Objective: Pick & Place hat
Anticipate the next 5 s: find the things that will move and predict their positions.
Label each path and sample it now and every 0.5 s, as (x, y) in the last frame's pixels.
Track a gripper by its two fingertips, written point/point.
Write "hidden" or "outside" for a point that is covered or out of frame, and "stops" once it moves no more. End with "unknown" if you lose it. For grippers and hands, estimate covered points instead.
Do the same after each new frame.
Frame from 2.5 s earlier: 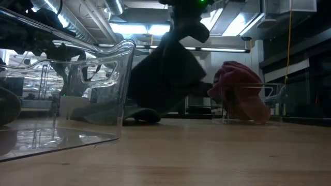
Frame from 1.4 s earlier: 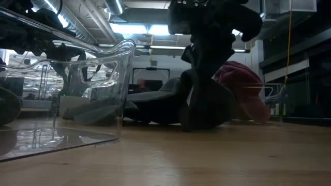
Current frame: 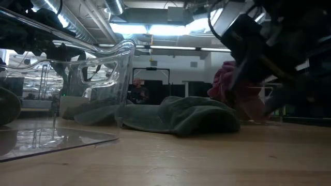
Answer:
dark green cap: (179, 115) (178, 114) (176, 114) (174, 114) (173, 107) (187, 86) (212, 45) (207, 19) (189, 9) (178, 8) (161, 7)
robot's right gripper: (227, 82)/(254, 106) (210, 102)/(237, 124) (196, 105)/(216, 128) (202, 111)/(209, 118) (203, 91)/(204, 92) (198, 48)/(198, 49) (197, 8)/(197, 8) outside outside outside outside

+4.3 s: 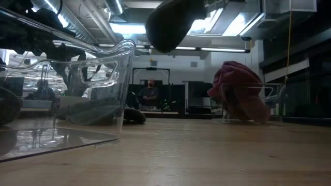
dark green cap: (178, 8) (178, 8) (138, 6) (89, 6) (49, 15) (46, 31) (50, 48) (52, 59) (52, 59) (53, 59) (57, 58)
clear plastic bin: (57, 89) (57, 89) (57, 89) (57, 89) (57, 89) (58, 89) (58, 89) (59, 89) (59, 89) (61, 89) (64, 90)
robot's right gripper: outside outside outside outside outside outside outside outside outside (131, 6)/(148, 33) (134, 38)/(148, 55)

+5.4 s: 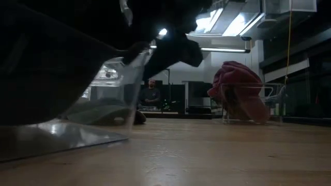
dark green cap: (59, 58) (111, 61) (169, 68) (181, 70) (181, 70) (181, 70) (175, 63) (175, 62) (177, 62) (178, 67) (180, 71)
clear plastic bin: (66, 90) (108, 93) (147, 87) (155, 85) stops
robot's right gripper: (129, 61)/(144, 75) (176, 70)/(182, 72) (211, 67)/(212, 63) (222, 14)/(227, 22) outside (225, 21)/(222, 23) (173, 22)/(172, 24) (178, 2)/(177, 7) outside (179, 27)/(179, 29) (193, 8)/(192, 12)

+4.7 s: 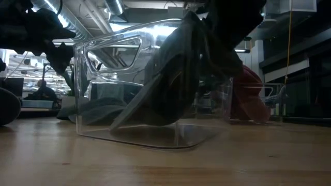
robot's right gripper: (205, 60)/(203, 62) outside outside outside outside outside outside/(286, 2) (291, 26)/(287, 28) (284, 33)/(281, 34) stops

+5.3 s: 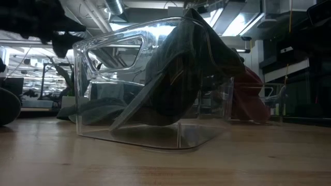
dark green cap: (180, 71) (180, 71) (180, 71) (180, 71) (180, 71) (180, 71) (181, 71) (187, 69) (193, 67) stops
dark green cap: (102, 112) (102, 112) (102, 112) (102, 112) (102, 112) (102, 113) (103, 113) (107, 111) (111, 110) stops
clear plastic bin: (154, 85) (154, 85) (154, 85) (154, 85) (154, 85) (154, 85) (155, 85) (163, 84) (171, 84) stops
robot's left gripper: (90, 42)/(86, 30) (107, 48)/(104, 45) (111, 75)/(112, 74) (108, 92)/(101, 95) (112, 104)/(102, 108) (108, 115)/(100, 118) (104, 116)/(104, 116) (125, 94)/(125, 94) (109, 94)/(109, 94) (100, 93)/(92, 93) (102, 108)/(93, 109)

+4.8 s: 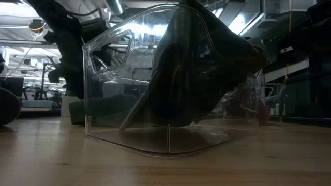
dark green cap: (111, 111) (111, 111) (112, 110) (115, 106) (121, 90) (127, 75) (131, 50) (139, 26) (162, 17) (189, 20) (199, 28)
robot's left gripper: (103, 102)/(94, 103) (103, 114)/(94, 115) (101, 118)/(95, 119) (98, 113)/(97, 112) (111, 75)/(112, 73) (123, 43)/(125, 40) (129, 9)/(130, 6) outside outside outside outside

